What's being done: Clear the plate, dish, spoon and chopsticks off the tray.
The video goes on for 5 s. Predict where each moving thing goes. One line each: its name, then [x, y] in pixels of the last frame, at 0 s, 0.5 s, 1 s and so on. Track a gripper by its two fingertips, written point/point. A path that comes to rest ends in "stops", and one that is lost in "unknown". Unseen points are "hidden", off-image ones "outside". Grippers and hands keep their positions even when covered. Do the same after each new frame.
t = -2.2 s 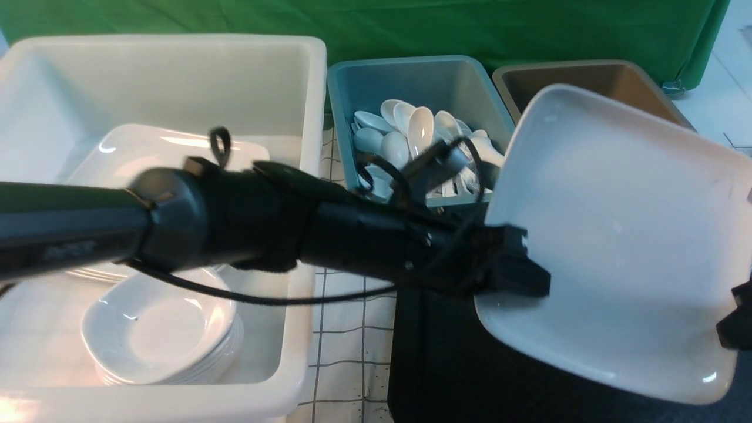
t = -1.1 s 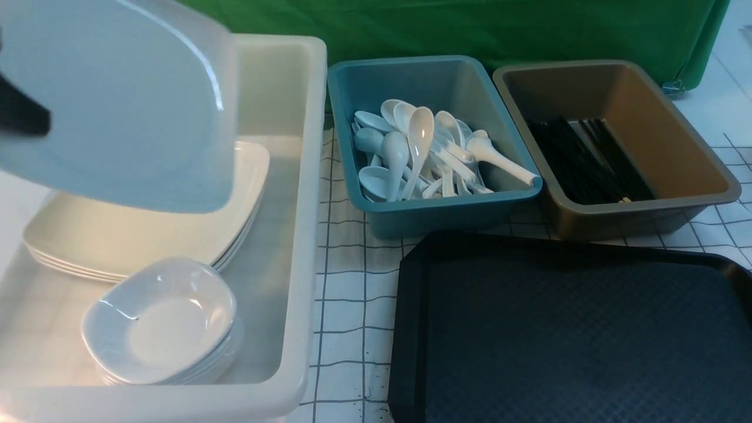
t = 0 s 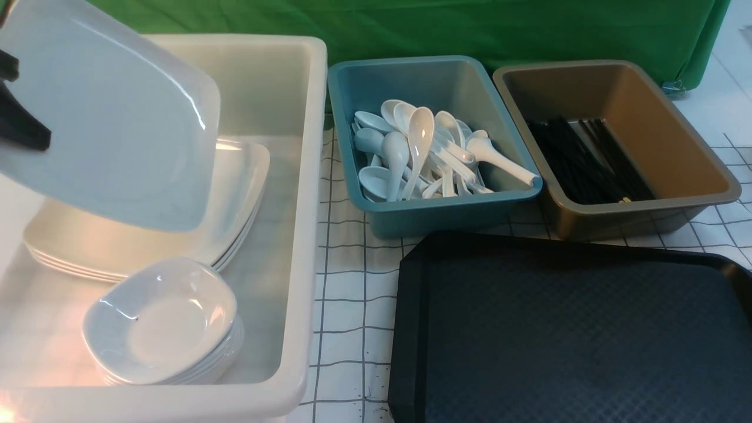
large white square plate: [94, 115] [108, 139] [110, 150] [116, 163] [133, 183] [140, 197] [140, 197] [140, 197] [140, 197] [143, 197] [146, 198]
robot's left gripper: [33, 138]/[39, 135] [44, 164]/[50, 161] [66, 179]/[72, 176] [34, 197]/[64, 185] outside/[10, 170] [68, 127]/[75, 124] [222, 193]/[222, 193] [221, 232]/[222, 232] [203, 241]/[205, 241] [211, 240]/[214, 241] [165, 238]/[169, 238]

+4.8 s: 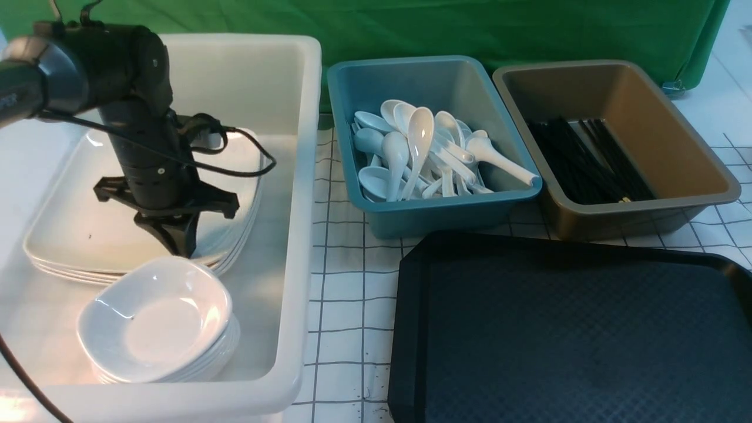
robot's left gripper: [186, 250]/[190, 251] [103, 178]/[107, 178] [45, 195]/[50, 195] [39, 191]/[44, 191] [43, 188]/[49, 188] [44, 186]/[49, 186] [45, 186]/[51, 186] [56, 186]/[63, 185] [129, 179]/[136, 178] [246, 212]/[253, 213] [249, 210]/[256, 211]
robot's right gripper: outside outside [703, 325]/[706, 323] outside outside outside outside outside outside outside outside

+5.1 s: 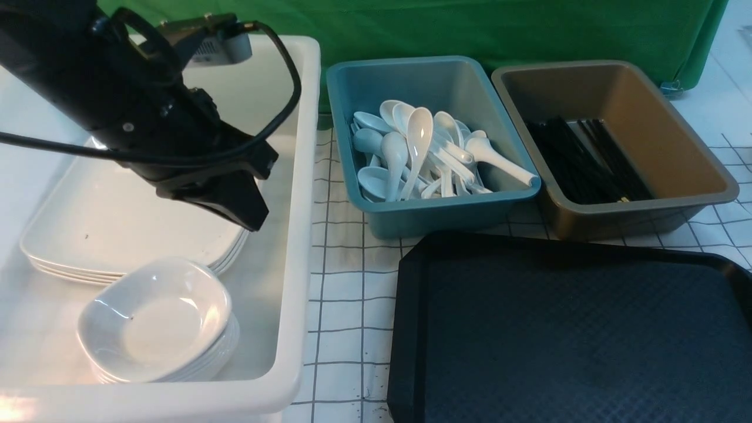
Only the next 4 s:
robot's left gripper: [251, 212]/[257, 212] [242, 204]/[250, 208] [193, 321]/[193, 321] [140, 260]/[140, 261] [135, 294]/[136, 294] [17, 351]/[18, 351] [15, 368]/[16, 368] stops

